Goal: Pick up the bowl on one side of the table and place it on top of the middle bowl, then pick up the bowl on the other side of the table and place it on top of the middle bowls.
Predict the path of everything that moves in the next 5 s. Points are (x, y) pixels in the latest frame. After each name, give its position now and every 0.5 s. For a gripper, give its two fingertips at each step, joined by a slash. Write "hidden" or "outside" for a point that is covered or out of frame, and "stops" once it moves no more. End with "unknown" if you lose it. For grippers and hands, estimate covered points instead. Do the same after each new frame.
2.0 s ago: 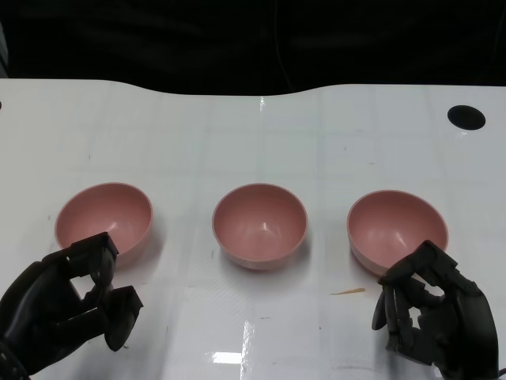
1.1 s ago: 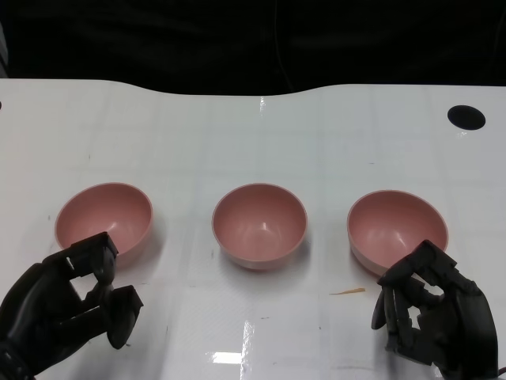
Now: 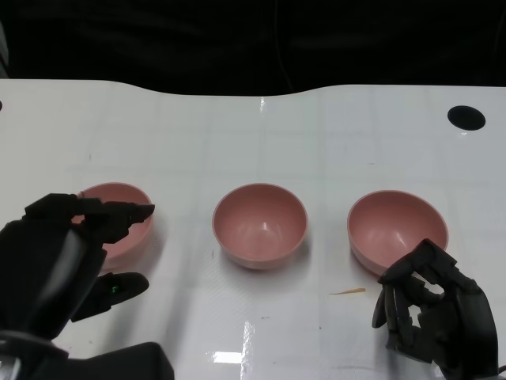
pink bowl: (104, 226) (104, 226) (104, 226) (102, 224) (97, 221) (98, 218) (101, 218) (125, 186) (157, 167) (198, 182) (239, 197)
left gripper: (147, 283)/(153, 208) (115, 296)/(125, 218) (113, 286)/(121, 210) (116, 282)/(125, 215) (113, 279)/(124, 219) (117, 275)/(127, 219) (117, 266)/(132, 223) (132, 231)/(150, 188) (151, 217)/(175, 178) (186, 230)/(213, 192) (221, 243)/(251, 207)
right gripper: (375, 326)/(390, 324) (373, 325)/(389, 322) (372, 325)/(387, 323) (371, 325)/(386, 323) (366, 324)/(383, 322) stops

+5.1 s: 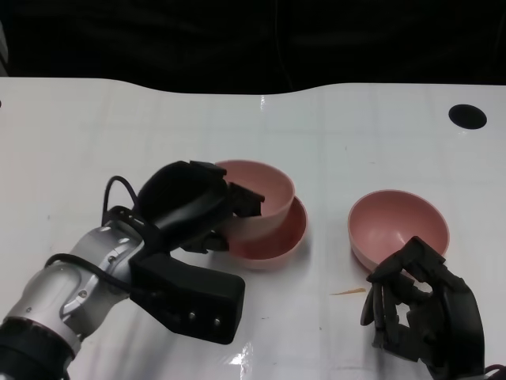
pink bowl: (247, 200) (252, 199) (256, 201) (256, 203) (259, 210) (259, 213) (255, 215) stops
left gripper: (229, 245)/(259, 210) (234, 242)/(265, 205) (237, 243)/(270, 200) (235, 244)/(267, 210) (243, 253)/(270, 212) (246, 257)/(271, 210) (246, 264)/(269, 210) (242, 275)/(272, 203) (243, 281)/(271, 202) (248, 278)/(275, 195) (264, 218)/(282, 158)
right gripper: (363, 324)/(379, 321) (362, 323)/(378, 321) (361, 324)/(376, 322) (353, 326)/(368, 324) stops

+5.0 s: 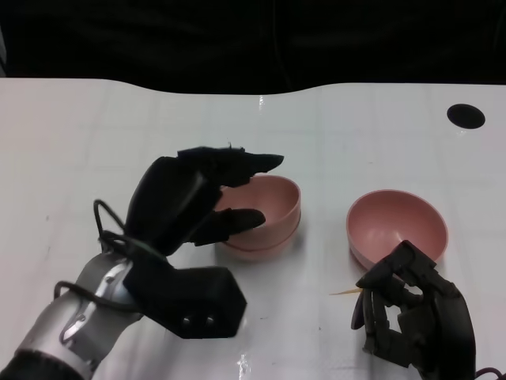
pink bowl: (397, 234) (397, 234) (397, 234) (397, 234) (397, 234) (400, 231) (396, 228) (388, 227) (381, 226) stops
left gripper: (264, 218)/(282, 158) (232, 242)/(243, 200) (192, 287)/(191, 245) (149, 337)/(137, 292) (133, 356)/(118, 308) (134, 352)/(122, 313) (138, 350)/(126, 316) (142, 348)/(131, 315) (145, 347)/(133, 313) (147, 347)/(136, 313) (148, 347)/(138, 312)
right gripper: (354, 328)/(369, 326) (358, 327)/(374, 325) (366, 305)/(366, 300) (374, 278)/(356, 268) (385, 265)/(371, 219) (395, 256)/(392, 190) (396, 251)/(392, 186) (389, 251)/(384, 185) (397, 249)/(384, 178) (409, 285)/(381, 199) (411, 310)/(373, 224)

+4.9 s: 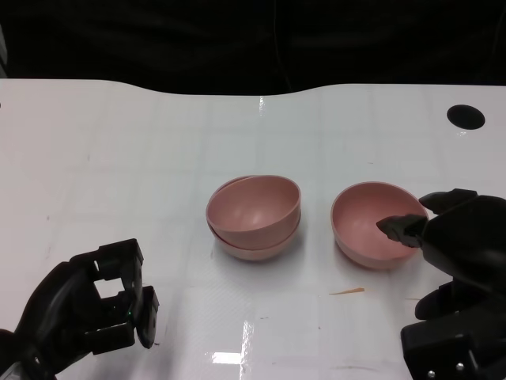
pink bowl: (381, 226) (381, 226) (381, 226) (382, 221) (381, 212) (380, 192) (379, 173) (341, 156) (294, 159) (267, 163) (263, 175)
left gripper: (148, 347)/(138, 312) (150, 346)/(139, 311) (152, 347)/(142, 312) (152, 348)/(141, 312) (152, 348)/(142, 312) (151, 348)/(142, 312) (150, 349)/(142, 312) (152, 348)/(145, 308) (156, 348)/(148, 305) (158, 350)/(150, 305) (159, 350)/(150, 306)
right gripper: (416, 312)/(377, 224) (392, 302)/(355, 222) (381, 297)/(349, 225) (374, 286)/(352, 230) (372, 262)/(357, 222) (373, 244)/(357, 202) (373, 226)/(357, 181) (343, 217)/(323, 176) (306, 220)/(281, 182) (281, 220)/(256, 180) (275, 230)/(251, 192)

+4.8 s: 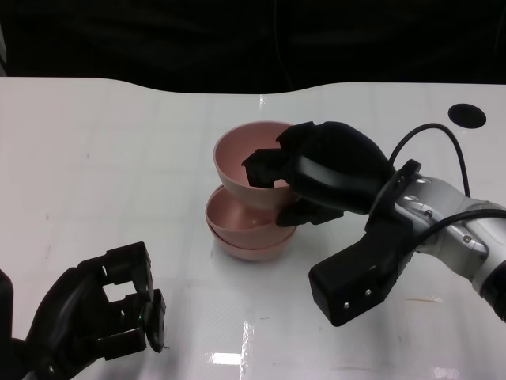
pink bowl: (255, 213) (253, 211) (253, 210) (253, 208) (259, 203) stops
pink bowl: (265, 165) (261, 190) (255, 199) (257, 197) (263, 200) (260, 199) (257, 197) stops
left gripper: (159, 351)/(150, 306) (159, 350)/(150, 306) (161, 351)/(152, 306) (161, 351)/(152, 306) (161, 351)/(152, 306) (162, 350)/(155, 306) (163, 349)/(157, 305) (164, 348)/(160, 305) (161, 348)/(155, 304) (153, 345)/(150, 302) (147, 339)/(145, 299)
right gripper: (277, 222)/(252, 183) (273, 242)/(248, 206) (268, 250)/(243, 216) (270, 248)/(244, 215) (275, 251)/(248, 217) (276, 261)/(241, 213) (276, 271)/(234, 210) (277, 276)/(226, 203) (287, 260)/(246, 161) (311, 236)/(295, 139) (339, 216)/(358, 153)

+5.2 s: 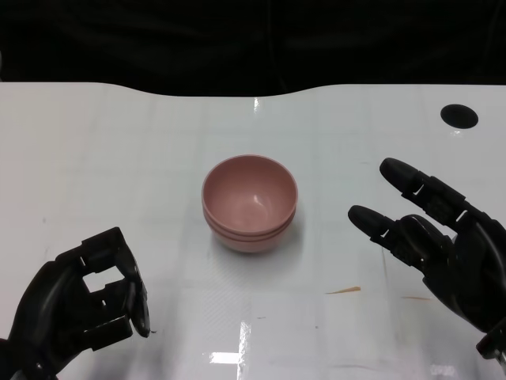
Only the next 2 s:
left gripper: (145, 336)/(142, 297) (150, 339)/(140, 294) (148, 342)/(135, 296) (146, 350)/(131, 301) (145, 350)/(128, 300)
right gripper: (349, 211)/(382, 165) (372, 304)/(394, 250) (387, 330)/(414, 290) (398, 332)/(426, 290) (408, 332)/(438, 291)

